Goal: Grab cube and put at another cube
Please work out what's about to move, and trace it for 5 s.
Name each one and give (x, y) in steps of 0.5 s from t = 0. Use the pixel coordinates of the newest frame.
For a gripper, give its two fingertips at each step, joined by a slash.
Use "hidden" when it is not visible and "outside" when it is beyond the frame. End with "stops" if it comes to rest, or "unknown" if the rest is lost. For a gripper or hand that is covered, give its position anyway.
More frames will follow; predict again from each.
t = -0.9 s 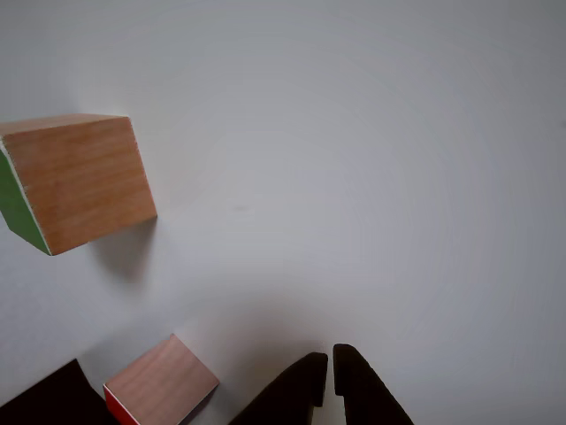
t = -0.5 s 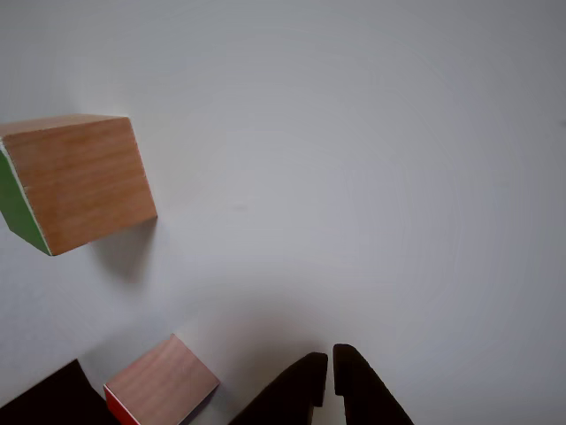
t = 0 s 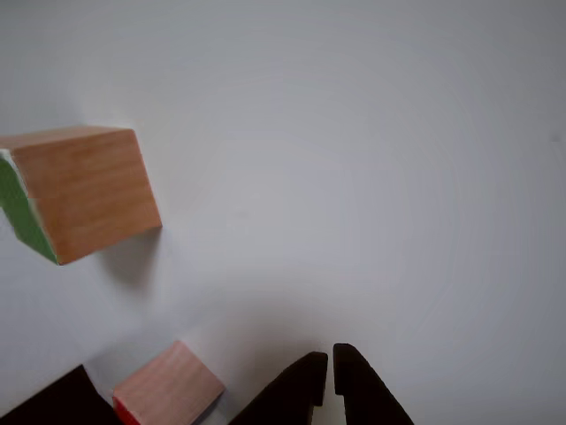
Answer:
wooden cube with green face: (71, 189) (203, 182) (215, 191) (216, 257) (218, 313) (227, 331) (237, 349) (241, 356) (240, 356) (235, 354) (227, 350)
black robot gripper: (321, 353)/(341, 344) (256, 337)/(342, 340) (110, 353)/(342, 339) (77, 357)/(342, 339) (82, 359)/(342, 339) (100, 363)/(342, 339) (119, 367)/(342, 339) (126, 368)/(342, 339) (126, 368)/(342, 339) (116, 366)/(342, 339) (98, 362)/(342, 340)

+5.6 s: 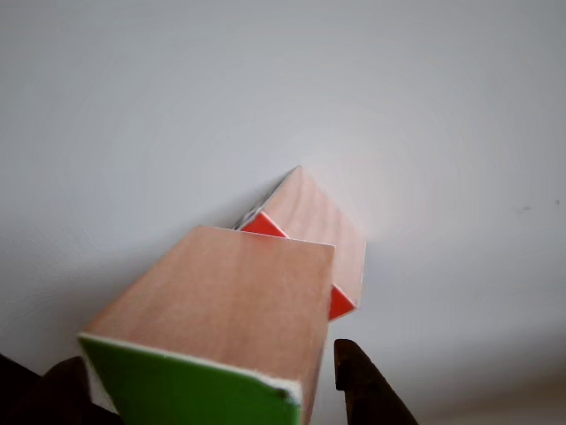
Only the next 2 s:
wooden cube with green face: (217, 346) (285, 303) (183, 386) (104, 422) (92, 423)
black robot gripper: (77, 358)/(342, 340) (171, 349)/(342, 342) (293, 353)/(341, 345) (320, 353)/(341, 345) (320, 353)/(341, 344)

